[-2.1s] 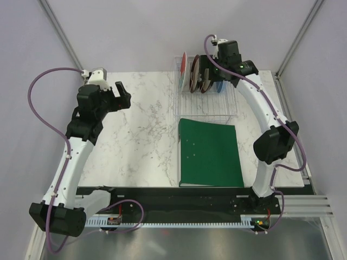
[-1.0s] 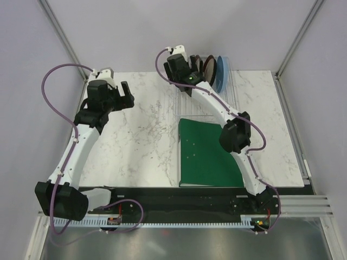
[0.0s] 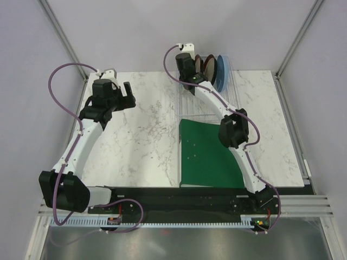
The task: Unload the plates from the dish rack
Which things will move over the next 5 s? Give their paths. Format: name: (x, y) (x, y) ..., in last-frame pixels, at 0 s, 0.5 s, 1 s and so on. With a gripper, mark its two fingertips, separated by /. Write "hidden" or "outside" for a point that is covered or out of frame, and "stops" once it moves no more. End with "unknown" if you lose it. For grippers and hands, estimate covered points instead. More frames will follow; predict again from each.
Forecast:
red plate with teal flower: hidden hidden (180, 69) (182, 67) hidden (183, 74) (184, 81) (175, 94) (168, 97) (163, 100) (148, 106)
robot's left gripper: (116, 102)/(134, 99) (116, 102)/(134, 99) (116, 102)/(134, 99) (117, 103)/(134, 98) (116, 102)/(133, 96) (130, 98)/(143, 93) (136, 100)/(147, 95) (142, 99)/(150, 94) (145, 95)/(150, 92) (150, 93)/(150, 93) (130, 100)/(131, 100)
robot's right gripper: (187, 68)/(189, 68) (186, 67)/(188, 67) (185, 62)/(186, 62) (189, 55)/(190, 55) (190, 51)/(192, 51) (180, 71)/(181, 71) (203, 70)/(204, 70) (190, 85)/(190, 86) (180, 89)/(181, 90) (175, 90)/(182, 94) (186, 65)/(199, 67)

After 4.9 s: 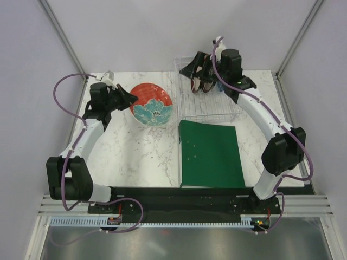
red plate with teal flower: (151, 105) (133, 110) (130, 103) stops
robot's left gripper: (136, 97)/(136, 97) (116, 109)/(116, 109) (116, 100)/(116, 99) (114, 104)/(119, 100) (106, 109)/(118, 99) (105, 110)/(117, 100) (113, 103)/(126, 95) (117, 103)/(131, 95) (118, 104)/(132, 96) (119, 104)/(133, 96) (122, 104)/(136, 96)
robot's right gripper: (181, 72)/(194, 75) (196, 54)/(213, 55) (199, 69)/(216, 68) (192, 75)/(209, 72) (198, 71)/(209, 69) (203, 67)/(205, 67) (200, 66)/(201, 65) (201, 62)/(203, 62) (204, 61)/(205, 61) stops

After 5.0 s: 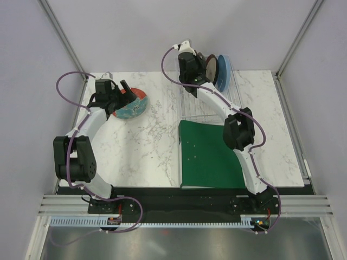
cream plate with dark red rim: (198, 70) (201, 68) (204, 61) (186, 75) (171, 91) (167, 92) (166, 90) (165, 91) (159, 92) (138, 94) (131, 101)
robot's left gripper: (122, 104)/(136, 96) (124, 105)/(137, 97) (125, 105)/(139, 97) (135, 100)/(146, 93) (143, 94)/(151, 87) (146, 95)/(152, 88) (153, 92)/(154, 90) (156, 93)/(156, 93) (147, 92)/(147, 92) (122, 94)/(122, 94) (115, 103)/(115, 103)
robot's right gripper: (205, 60)/(205, 60) (206, 58)/(207, 58) (210, 51)/(210, 51) (200, 54)/(200, 54) (184, 73)/(184, 73) (181, 75)/(181, 75) (180, 76)/(180, 76) (182, 76)/(183, 76) (177, 68)/(186, 68) (202, 58)/(213, 58) (211, 60)/(221, 61)

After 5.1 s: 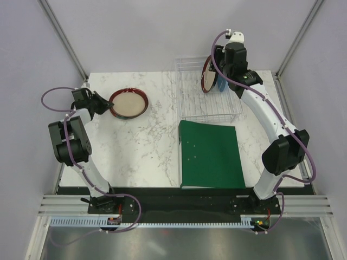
cream plate with dark red rim: (210, 73) (210, 73) (210, 73) (210, 73) (206, 72) (211, 63) (216, 54) (180, 76) (168, 93) (165, 92) (163, 97)
robot's left gripper: (113, 104)/(113, 104) (112, 102)/(112, 102) (107, 106)/(116, 96) (107, 98)/(118, 89) (123, 95)/(129, 91) (130, 96)/(141, 91) (132, 97)/(144, 91) (140, 92)/(148, 86) (146, 99)/(151, 93) (150, 94)/(150, 93) (147, 98)/(147, 98)
robot's right gripper: (211, 62)/(221, 63) (208, 69)/(220, 69) (209, 67)/(221, 66) (215, 69)/(219, 68) (215, 67)/(215, 67) (213, 60)/(213, 60) (225, 46)/(225, 46) (194, 74)/(194, 74) (184, 85)/(184, 85) (181, 88)/(182, 88) (176, 82)/(188, 83)

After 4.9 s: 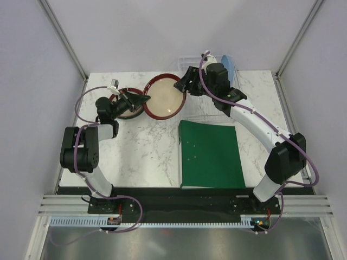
cream plate with dark red rim: (165, 96) (148, 100) (131, 104) (129, 102) stops
blue plate: (227, 73) hidden (227, 73) (227, 73) (227, 73) (227, 73) hidden (228, 63) (214, 61) (174, 79) (162, 99)
robot's left gripper: (149, 96)/(149, 96) (129, 94)/(129, 94) (116, 104)/(116, 104) (112, 101)/(113, 100) (110, 103)/(113, 100) (109, 106)/(118, 96) (104, 100)/(114, 90) (107, 100)/(117, 90) (118, 97)/(128, 90) (132, 92)/(140, 86) (147, 92)/(152, 90)
robot's right gripper: (176, 85)/(185, 87) (200, 66)/(216, 67) (223, 64)/(239, 64) (224, 70)/(239, 69) (225, 69)/(238, 67) (228, 72)/(236, 71) (236, 68)/(236, 68) (234, 63)/(234, 63) (230, 55)/(230, 55) (194, 79)/(194, 79) (181, 97)/(181, 97)

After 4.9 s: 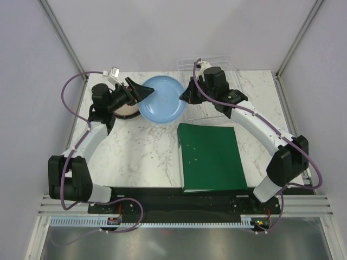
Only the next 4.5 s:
blue plate: (162, 99) (160, 100) (131, 88) (127, 95) (126, 100) stops
robot's left gripper: (145, 93)/(153, 89) (146, 94)/(148, 94) (117, 87)/(119, 86) (114, 98)/(115, 97) (111, 103)/(121, 94) (103, 97)/(115, 89) (100, 94)/(114, 86) (96, 95)/(116, 98) (98, 113)/(118, 112) (99, 115)/(118, 114)
robot's right gripper: (182, 97)/(182, 97) (177, 92)/(192, 91) (196, 91)/(215, 89) (205, 95)/(223, 94) (205, 99)/(223, 99) (209, 103)/(227, 102) (220, 106)/(240, 105) (244, 112)/(266, 114) (243, 114)/(264, 117) (242, 114)/(263, 117)

